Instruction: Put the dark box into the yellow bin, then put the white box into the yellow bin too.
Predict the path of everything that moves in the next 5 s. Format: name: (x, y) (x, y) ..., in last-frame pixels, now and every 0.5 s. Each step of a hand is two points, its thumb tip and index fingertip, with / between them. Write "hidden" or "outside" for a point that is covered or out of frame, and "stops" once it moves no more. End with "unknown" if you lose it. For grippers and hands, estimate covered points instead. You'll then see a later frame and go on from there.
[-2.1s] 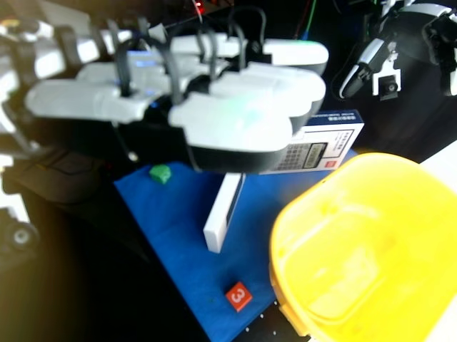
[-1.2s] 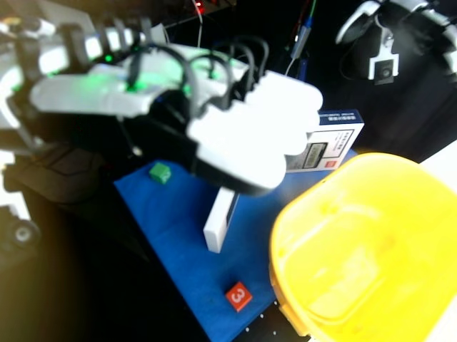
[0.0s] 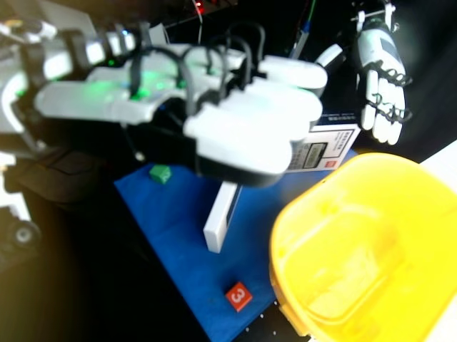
dark blue and white calculator box: (311, 142) (311, 142) (311, 142) (311, 142) (311, 142) (311, 142) (310, 141) (305, 138) (300, 134) (309, 112) (331, 74)
left robot hand: (181, 123)/(323, 81) (184, 123)/(324, 84) (186, 122)/(325, 83) (187, 122)/(326, 81) (189, 123)/(328, 83) (195, 126)/(331, 90) (200, 128)/(333, 96) (200, 130)/(330, 101) (200, 131)/(327, 106) (201, 132)/(328, 108) (215, 135)/(337, 107)
right robot hand: (308, 77)/(366, 128) (307, 81)/(353, 139) (309, 80)/(351, 139) (311, 76)/(356, 130) (310, 76)/(353, 129) (304, 83)/(335, 139) (299, 90)/(321, 146) (303, 96)/(319, 144) (306, 102)/(317, 143) (313, 77)/(327, 111) (331, 42)/(344, 72)

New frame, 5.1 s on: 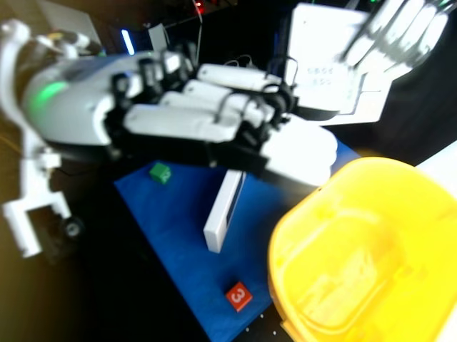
dark blue and white calculator box: (336, 66) (356, 80) (376, 94) (396, 107) (410, 110) (402, 122) (374, 183) (343, 254) stops
left robot hand: (218, 135)/(339, 107) (235, 138)/(351, 112) (252, 140)/(363, 118) (266, 144)/(376, 123) (277, 124)/(389, 86) (287, 106)/(384, 58) (273, 100)/(380, 45) (253, 96)/(377, 34) (225, 64)/(344, 7) (204, 118)/(291, 89) (193, 157)/(261, 144)
right robot hand: (336, 36)/(347, 64) (359, 50)/(376, 74) (382, 64)/(404, 84) (403, 77)/(430, 98) (421, 81)/(451, 109) (405, 76)/(456, 108) (387, 83)/(456, 94) (371, 93)/(456, 78) (366, 104)/(456, 75) (371, 104)/(456, 71) (371, 101)/(456, 68)

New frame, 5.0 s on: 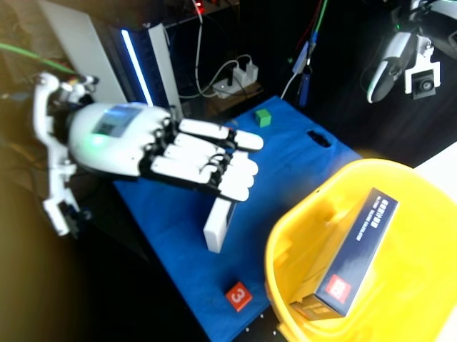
flat white box: (226, 197) (226, 197) (226, 197) (226, 197) (230, 199) (235, 202) (253, 179) (274, 149) (287, 127) (294, 110) (294, 156)
left robot hand: (193, 157)/(261, 144) (199, 169)/(265, 161) (209, 181)/(272, 177) (216, 188)/(272, 195) (221, 189)/(262, 200) (226, 189)/(250, 197) (239, 167)/(267, 168) (255, 139)/(293, 132) (259, 124)/(310, 106) (256, 118)/(321, 85) (254, 156)/(327, 127)
right robot hand: (371, 101)/(456, 68) (365, 102)/(455, 70) (366, 94)/(455, 63) (385, 59)/(456, 31) (395, 41)/(456, 14) (394, 45)/(456, 14) (387, 56)/(455, 27) (379, 70)/(453, 43) (373, 77)/(452, 53) (370, 81)/(450, 57) (369, 77)/(445, 51)

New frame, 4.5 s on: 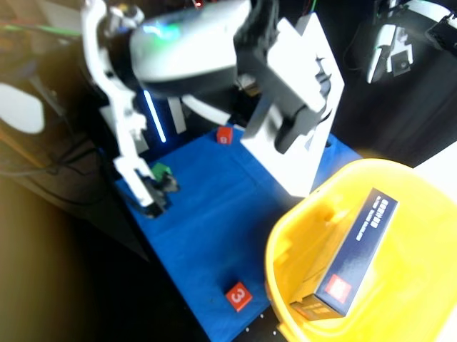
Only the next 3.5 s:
flat white box: (294, 110) (294, 156) (297, 179) (309, 201) (333, 230) (358, 259) (368, 271) (368, 271)
left robot hand: (256, 118)/(321, 85) (254, 156)/(327, 127) (262, 172)/(331, 150) (265, 173)/(339, 148) (257, 160)/(355, 116) (249, 146)/(372, 84) (208, 132)/(304, 63) (157, 120)/(206, 53)
right robot hand: (370, 81)/(450, 57) (369, 77)/(445, 51) (365, 75)/(437, 49) (359, 70)/(430, 46) (353, 58)/(427, 39) (348, 47)/(423, 33) (345, 35)/(421, 17) (345, 25)/(421, 0)

